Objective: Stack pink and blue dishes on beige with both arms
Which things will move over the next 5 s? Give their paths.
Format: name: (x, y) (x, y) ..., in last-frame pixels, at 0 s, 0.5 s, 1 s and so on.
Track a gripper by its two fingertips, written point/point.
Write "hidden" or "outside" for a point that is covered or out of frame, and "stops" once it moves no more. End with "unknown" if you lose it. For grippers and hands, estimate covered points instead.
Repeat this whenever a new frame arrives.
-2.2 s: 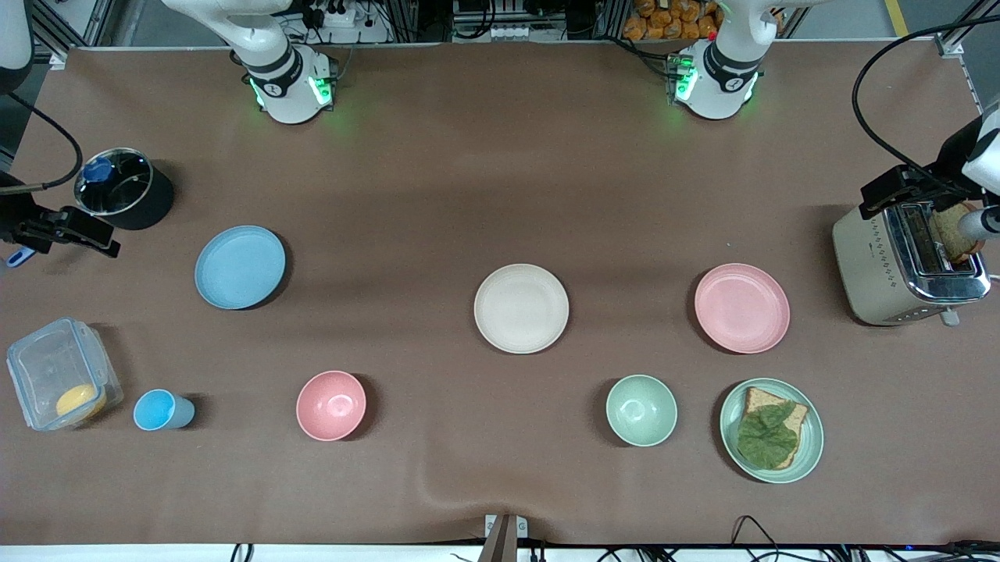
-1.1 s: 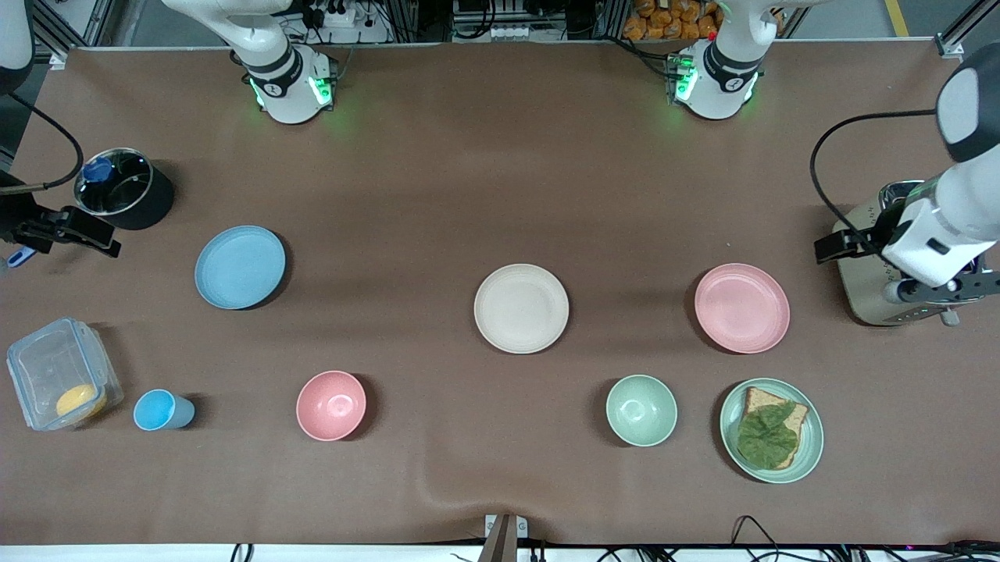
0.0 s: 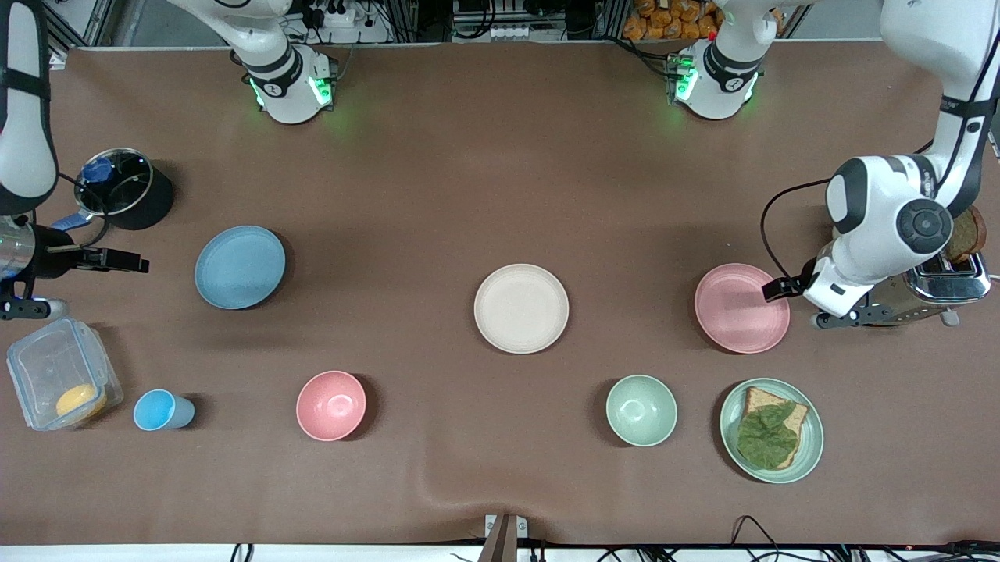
pink plate: (742, 308) (742, 308) (742, 308) (742, 308) (753, 311) (730, 307) (652, 301) (570, 298) (550, 301) (531, 304) (522, 306)
blue plate: (241, 267) (241, 267) (241, 267) (241, 267) (242, 267) (242, 268) (236, 269) (237, 270) (262, 271) (288, 271) (337, 273)
robot's left gripper: (769, 299)/(812, 292) (765, 306)/(805, 298) (770, 306)/(805, 299) (780, 305)/(791, 302) (797, 306)/(799, 306) (791, 309)/(794, 309) (698, 292)/(701, 292) (603, 286)/(605, 285) (574, 289)/(576, 288) (565, 290)/(567, 290) (559, 296)/(573, 292)
robot's right gripper: (99, 265)/(146, 267) (130, 273)/(167, 270) (156, 282)/(188, 276) (172, 281)/(202, 274) (195, 278)/(210, 273) (206, 274)/(207, 273) (192, 276)/(193, 276) (188, 280)/(189, 280) (199, 278)/(200, 278) (233, 279)/(234, 279) (274, 275)/(275, 275)

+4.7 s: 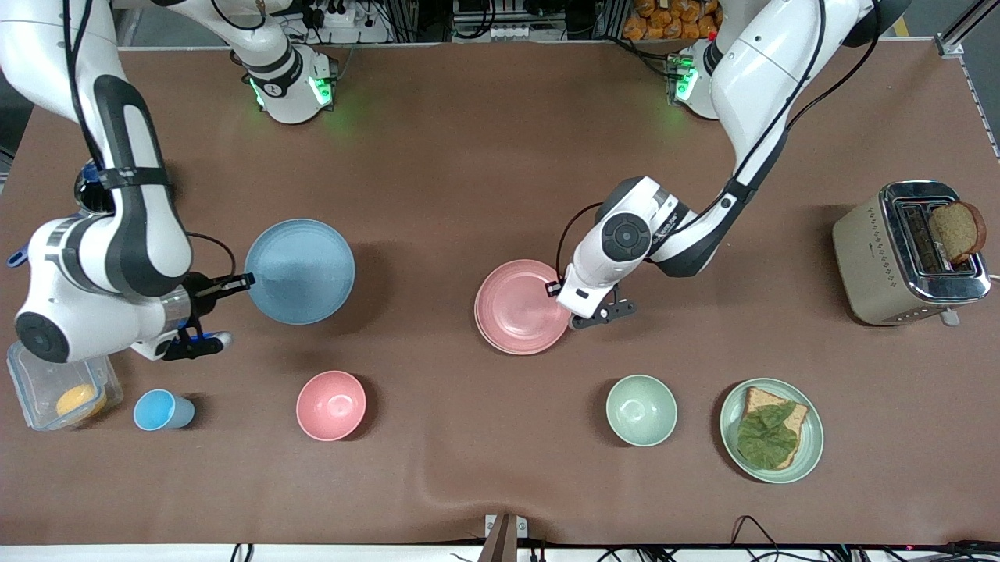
blue plate: (300, 272) (371, 275) (442, 278) (486, 283) (507, 288) (521, 294) (521, 298) stops
robot's left gripper: (564, 291)/(566, 291) (567, 312)/(595, 303) (705, 334)/(746, 308) (815, 299)/(866, 274) (843, 292)/(904, 277) (858, 287)/(923, 274) (865, 269)/(928, 258) (862, 248)/(925, 240) (860, 246)/(923, 238) (854, 237)/(918, 231) (846, 217)/(912, 213)
robot's right gripper: (249, 277)/(250, 277) (304, 270)/(305, 270) (395, 276)/(396, 276) (455, 276)/(456, 276) (473, 284)/(474, 284) (478, 290)/(479, 290) (475, 296)/(489, 296) (442, 305)/(478, 307) (345, 308)/(384, 313) (224, 312)/(270, 317) (122, 280)/(175, 286)

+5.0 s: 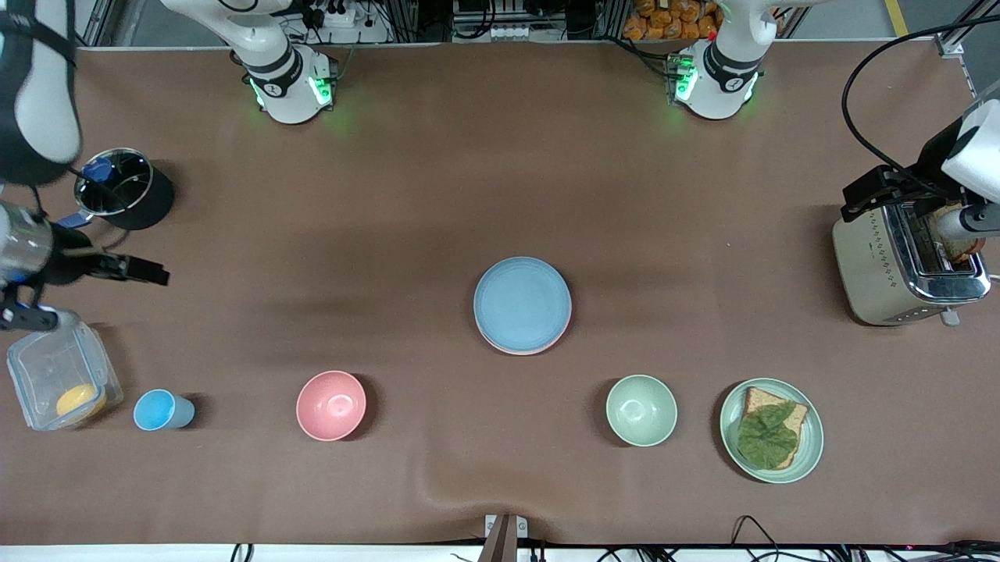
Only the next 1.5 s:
robot's left gripper: (846, 217)/(912, 212) (844, 210)/(910, 205) (847, 203)/(912, 198) (852, 198)/(919, 193)
robot's right gripper: (114, 274)/(167, 280) (61, 216)/(120, 222) (50, 214)/(112, 221) (48, 222)/(110, 228)

